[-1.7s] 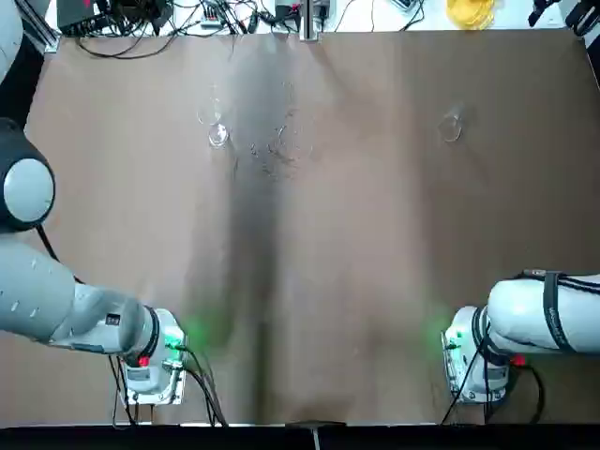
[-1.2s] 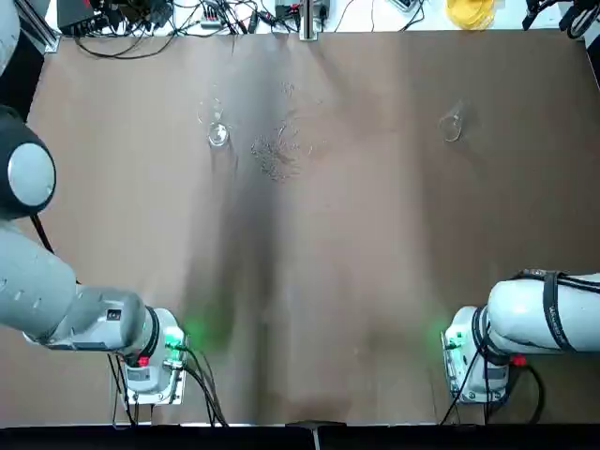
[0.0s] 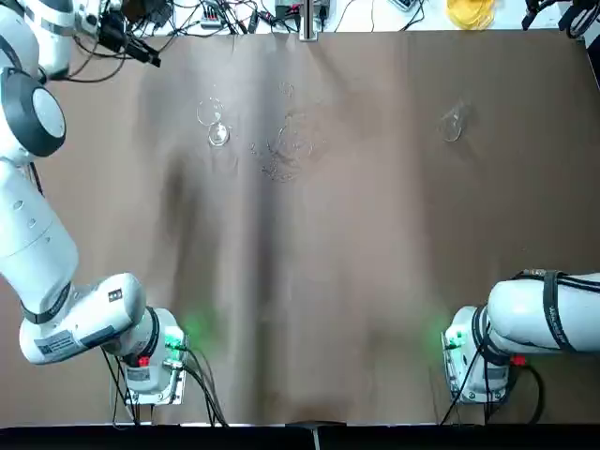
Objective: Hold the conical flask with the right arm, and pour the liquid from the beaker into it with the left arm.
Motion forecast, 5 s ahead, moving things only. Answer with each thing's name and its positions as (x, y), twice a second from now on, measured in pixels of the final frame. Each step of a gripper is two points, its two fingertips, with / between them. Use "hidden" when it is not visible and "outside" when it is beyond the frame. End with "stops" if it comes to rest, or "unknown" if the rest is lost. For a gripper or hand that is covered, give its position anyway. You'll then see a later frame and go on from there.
clear glass beaker: (214, 125) (214, 125) (214, 125) (214, 125) (214, 124) (216, 123) (218, 121) (222, 116) (228, 100) (236, 71) (251, 54)
left gripper: (159, 65)/(157, 54) (174, 95)/(177, 75) (189, 123)/(194, 96) (197, 136)/(202, 108) (205, 138)/(211, 111) (211, 137)/(216, 111) (216, 136)/(221, 110) (220, 130)/(224, 104) (225, 113)/(230, 87) (231, 86)/(238, 61) (244, 72)/(253, 47)
right gripper: (524, 29)/(562, 29) (524, 30)/(561, 30) (523, 31)/(559, 31) (523, 31)/(558, 28) (525, 33)/(559, 27) (526, 33)/(560, 27) (527, 34)/(561, 27) (527, 34)/(561, 27) (527, 34)/(562, 27) (528, 33)/(562, 27) (515, 38)/(548, 31)

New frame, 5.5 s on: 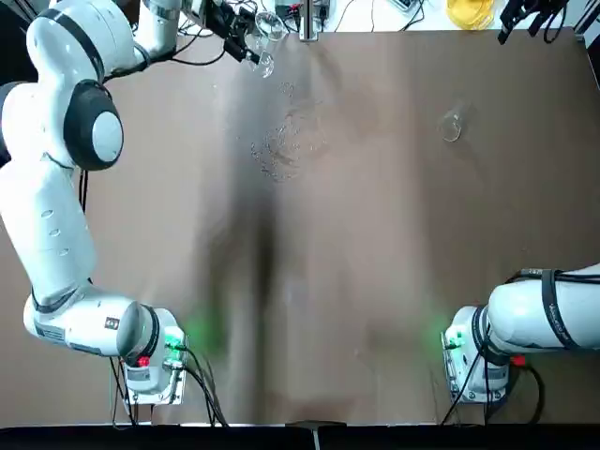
clear glass beaker: (267, 42) (277, 54) (283, 63) (285, 64) (287, 66) (287, 68) (287, 68) (287, 68) (286, 70) stops
clear glass conical flask: (453, 123) (453, 123) (453, 123) (453, 123) (453, 123) (453, 123) (453, 123) (453, 123) (450, 123) (447, 124) (428, 119)
left gripper: (258, 61)/(267, 37) (266, 72)/(275, 48) (273, 80)/(281, 56) (275, 81)/(283, 58) (276, 83)/(285, 60) (277, 84)/(285, 62) (277, 84)/(285, 62) (277, 84)/(285, 62) (277, 85)/(284, 63) stops
right gripper: (501, 43)/(532, 36) (507, 66)/(523, 55) (504, 82)/(508, 69) (492, 92)/(489, 74) (483, 103)/(476, 81) (477, 105)/(472, 83) (469, 115)/(465, 92) (464, 119)/(462, 98) (459, 117)/(457, 99) (453, 114)/(451, 100) (433, 107)/(430, 95)

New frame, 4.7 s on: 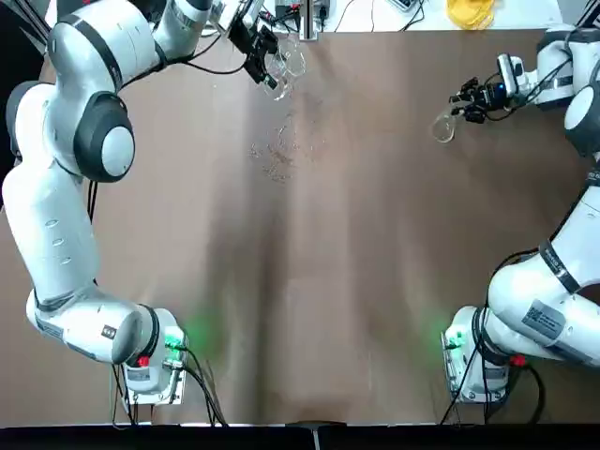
clear glass beaker: (284, 72) (283, 75) (285, 78) (290, 83) (292, 87) (294, 92) (294, 95) (292, 97) (291, 99) stops
clear glass conical flask: (446, 124) (418, 117) (389, 111) (360, 111) (339, 116) (317, 121) (316, 122) (314, 125) stops
left gripper: (276, 87)/(283, 65) (274, 90)/(283, 68) (275, 94)/(284, 70) (280, 98)/(287, 74) (284, 102)/(290, 78) (288, 106)/(293, 83) (290, 108)/(293, 88) (289, 109)/(292, 91) (289, 111)/(291, 93) (288, 113)/(290, 95) (288, 114)/(289, 98)
right gripper: (451, 112)/(449, 100) (423, 104)/(420, 92) (392, 97)/(389, 85) (361, 95)/(359, 83) (337, 100)/(335, 88) (314, 105)/(312, 92) (312, 106)/(310, 94) (310, 109)/(308, 96) (308, 111)/(306, 99) stops

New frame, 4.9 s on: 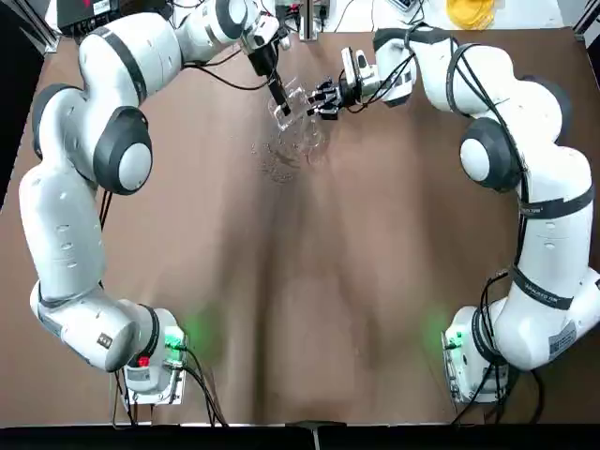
clear glass beaker: (290, 103) (289, 103) (288, 102) (288, 100) (287, 103) (285, 105) (283, 107) (282, 108) (281, 111) (281, 112) (281, 105)
clear glass conical flask: (312, 129) (312, 129) (312, 131) (312, 132) (312, 132) (311, 133) (310, 135) (309, 137) (307, 139) (305, 142) (304, 146)
right gripper: (307, 113)/(306, 101) (307, 113)/(306, 101) (307, 115)/(306, 103) (307, 117)/(306, 105) (307, 117)/(305, 105) (306, 118)/(304, 106) (305, 120)/(303, 108) (304, 122)/(302, 110) (302, 125)/(301, 112) (301, 126)/(299, 114) (298, 131)/(297, 119)

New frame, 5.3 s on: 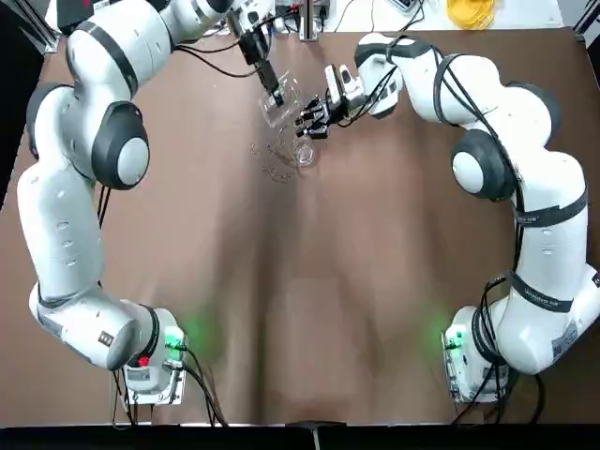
clear glass beaker: (281, 98) (275, 63) (248, 36) (229, 51) (218, 71) (216, 90) (218, 105) (219, 113) (218, 119) stops
clear glass conical flask: (304, 148) (309, 143) (328, 125) (373, 111) (422, 112) (454, 126) (457, 135) stops
left gripper: (280, 105)/(280, 90) (270, 67)/(273, 54) (241, 44)/(250, 25) (224, 66)/(232, 43) (214, 89)/(222, 61) (214, 107)/(220, 78) (217, 121)/(222, 92) (217, 129)/(222, 100) (217, 134)/(221, 107) (214, 135)/(220, 106) (208, 138)/(211, 107)
right gripper: (297, 134)/(295, 123) (303, 128)/(301, 116) (325, 109)/(323, 97) (376, 93)/(373, 81) (428, 98)/(425, 86) (462, 114)/(459, 101) (468, 123)/(463, 108) (476, 125)/(468, 106) (487, 125)/(474, 100) (489, 98)/(476, 81) (486, 70)/(479, 62)

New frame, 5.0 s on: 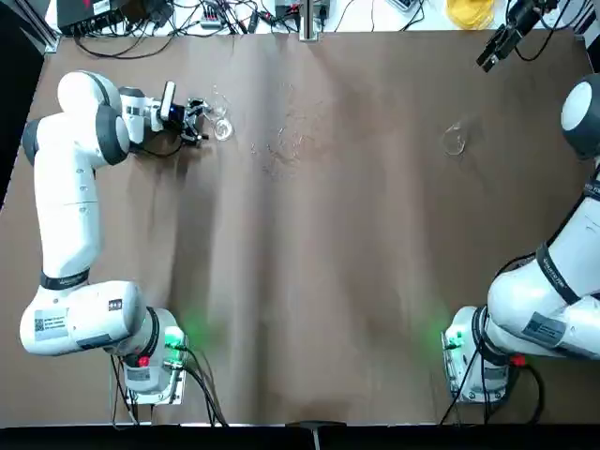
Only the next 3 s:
left gripper: (208, 138)/(211, 107) (185, 105)/(191, 86) (169, 82)/(182, 70) (157, 64)/(179, 56) (145, 46)/(175, 41) (128, 45)/(161, 42) (114, 47)/(150, 44)
right gripper: (486, 70)/(479, 62) (483, 47)/(491, 44) (483, 32)/(501, 30) (486, 20)/(511, 20) (488, 9)/(521, 9) (496, 12)/(531, 11) (502, 15)/(539, 13)

